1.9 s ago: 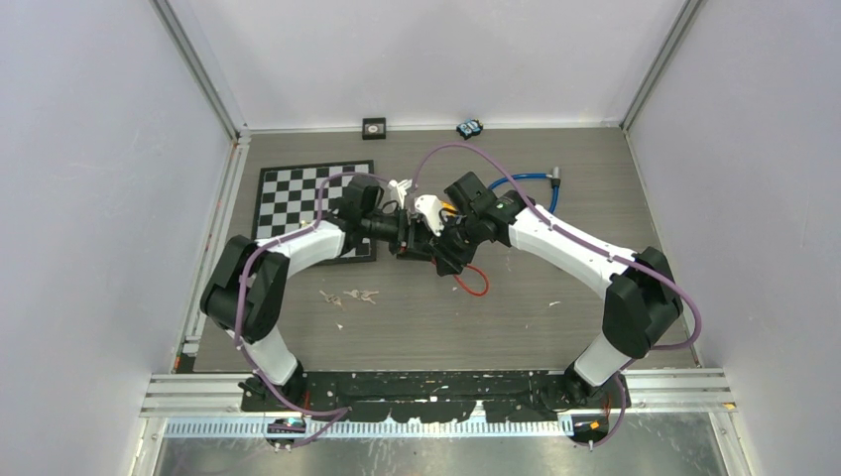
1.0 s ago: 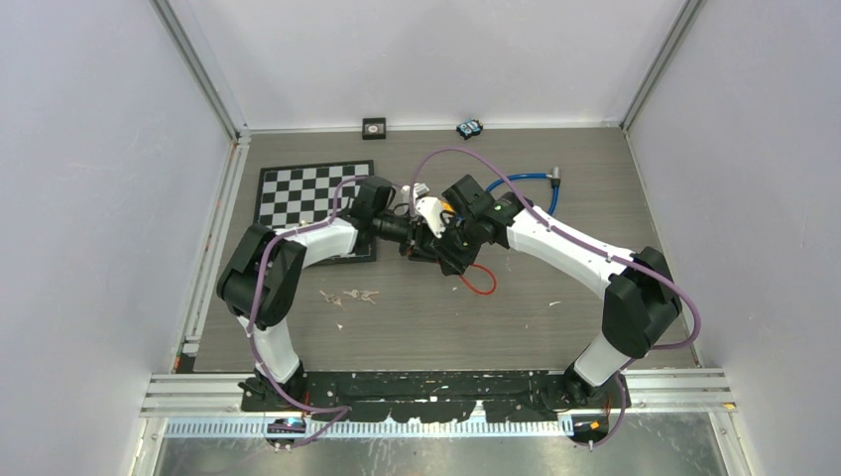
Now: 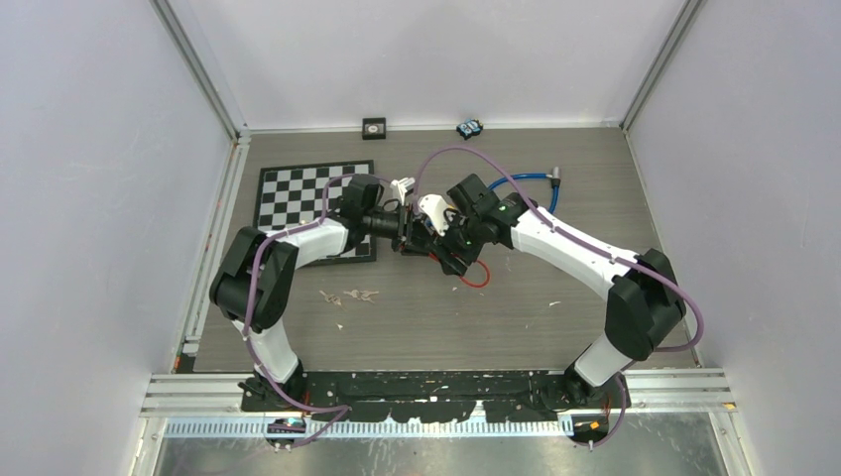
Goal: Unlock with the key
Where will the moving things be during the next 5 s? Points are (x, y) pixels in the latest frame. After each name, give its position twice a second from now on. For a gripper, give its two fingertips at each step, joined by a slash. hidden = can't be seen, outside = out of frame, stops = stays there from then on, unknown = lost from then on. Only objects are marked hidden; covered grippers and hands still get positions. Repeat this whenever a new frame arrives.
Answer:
robot's right gripper: (446, 272)/(455, 254) (450, 264)/(451, 263) (444, 271)/(453, 252) (442, 269)/(447, 257) (447, 267)/(448, 265) (442, 280)/(445, 260) (441, 276)/(442, 263) (445, 275)/(445, 269) (442, 293)/(444, 264) (434, 286)/(438, 265) (435, 280)/(438, 267)

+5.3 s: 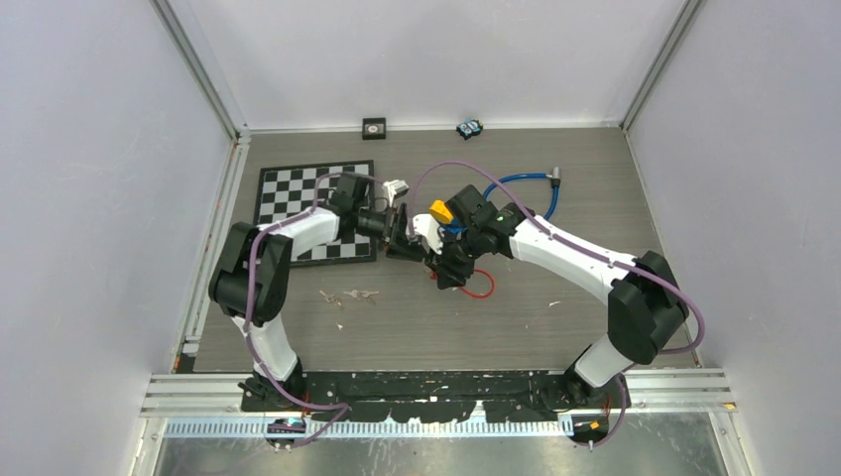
robot's left gripper: (422, 258)/(427, 253) (420, 250)/(424, 251) (430, 265)/(432, 265) (433, 270)/(434, 270) (430, 274)/(429, 275) (426, 274)/(425, 278) (412, 251)/(416, 272) (428, 255)/(436, 250) (439, 266)/(444, 262) stops
robot's right gripper: (440, 286)/(441, 273) (440, 288)/(441, 275) (440, 286)/(442, 274) (441, 287)/(443, 276) (437, 291)/(439, 282) (433, 292)/(435, 284) (440, 283)/(444, 274) (438, 282)/(442, 271) (440, 279)/(444, 267) (440, 278)/(444, 266) (444, 279)/(452, 257)

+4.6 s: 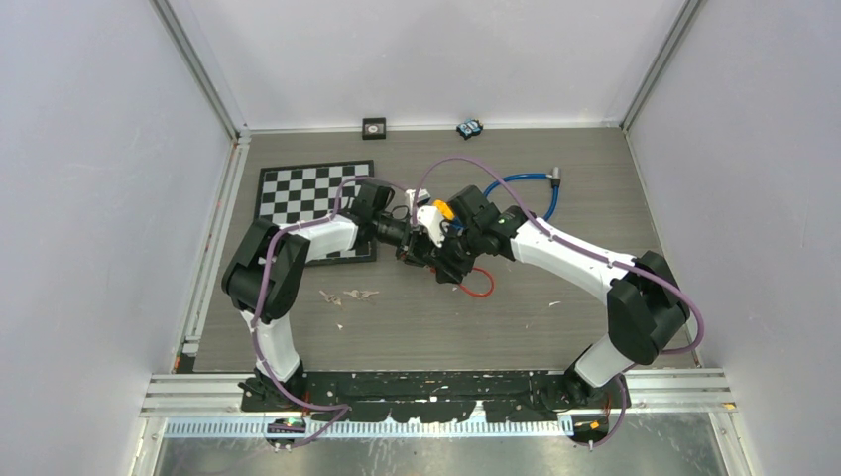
robot's left gripper: (442, 268)/(444, 266) (441, 268)/(443, 266) (441, 269)/(443, 267) (440, 269)/(443, 267) (440, 276)/(442, 274) stops
robot's right gripper: (440, 279)/(445, 265) (444, 278)/(452, 259) (448, 282)/(454, 261) (449, 278)/(453, 267) (451, 282)/(451, 278) (447, 293)/(448, 273) (447, 289)/(448, 275) (448, 286)/(448, 277) (449, 289)/(448, 281) (451, 296)/(448, 277) (453, 285)/(453, 278)

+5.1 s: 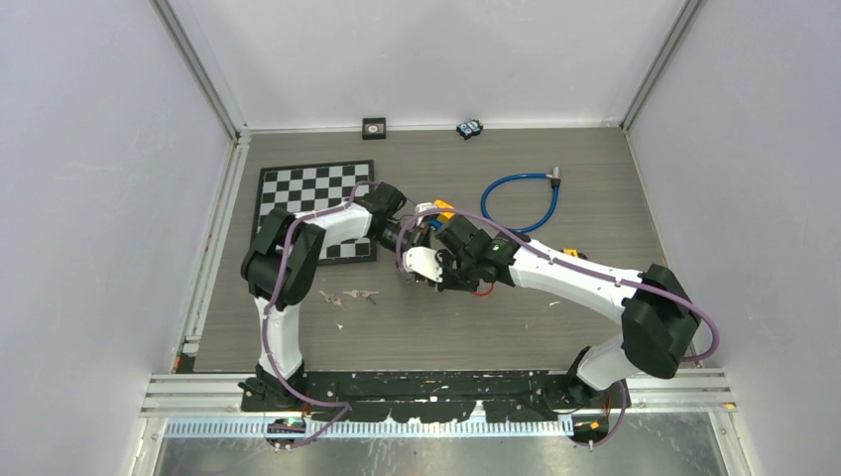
red cable lock: (463, 281) (463, 283) (463, 284) (457, 256) (455, 249) stops
yellow and black padlock: (572, 259) (572, 259) (572, 259) hidden hidden hidden hidden (572, 259) (571, 260) (569, 268) (565, 279)
small silver key: hidden hidden hidden (409, 249) (405, 245) (401, 241) (397, 238) (396, 237) (396, 237) hidden hidden
robot's left gripper: (439, 282)/(441, 280) (438, 284)/(440, 282) (438, 282)/(440, 279) (423, 253)/(425, 250) (416, 251)/(419, 250) (408, 240)/(413, 239) (401, 227)/(414, 227) (385, 218)/(407, 221) (384, 220)/(407, 224) (384, 220)/(407, 226) (379, 231)/(402, 238)
robot's right gripper: (453, 284)/(453, 280) (454, 289)/(453, 280) (458, 296)/(457, 272) (481, 304)/(481, 276) (502, 303)/(505, 276) (505, 295)/(511, 268) (521, 284)/(537, 256) (557, 257)/(585, 242) (550, 262)/(577, 253) (545, 267)/(569, 260) (549, 286)/(572, 277)

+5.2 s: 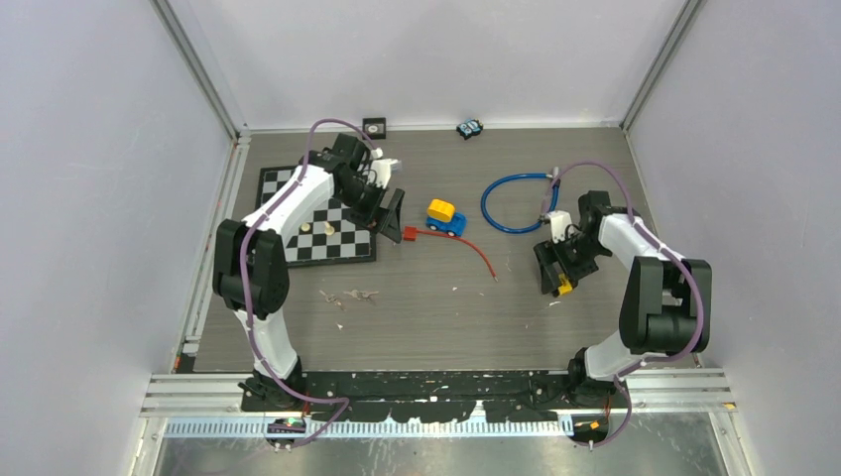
yellow and black padlock: (564, 284) (551, 296) (546, 290) (542, 290) (539, 289) (491, 276) (471, 272) (461, 272) stops
robot's left gripper: (378, 232)/(401, 239) (377, 238)/(398, 247) (378, 236)/(393, 254) (380, 235)/(393, 257) (380, 233)/(395, 254) (396, 246)/(409, 247) (439, 260)/(448, 257) (450, 258)/(457, 257) (454, 259)/(459, 258) stops
robot's right gripper: (544, 291)/(566, 281) (540, 295)/(558, 278) (557, 299)/(561, 270) (550, 306)/(550, 278) (543, 298)/(542, 281) (497, 288)/(500, 271) (459, 279)/(464, 262) stops

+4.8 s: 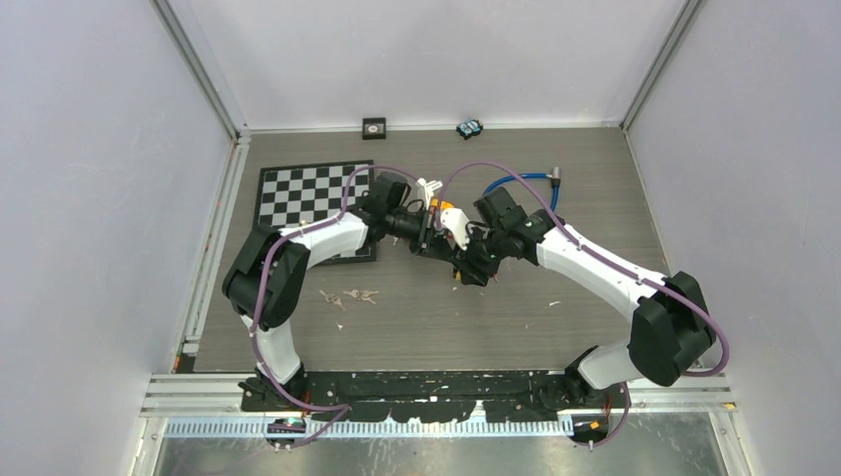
robot's left gripper: (458, 260)/(458, 260) (454, 262)/(461, 260) (458, 267)/(463, 264) (461, 267)/(463, 265) (464, 264)/(464, 264) (462, 265)/(465, 262) (463, 268)/(466, 266) (449, 276)/(453, 275) (441, 263)/(448, 262) (458, 263)/(463, 264) (455, 272)/(459, 274)

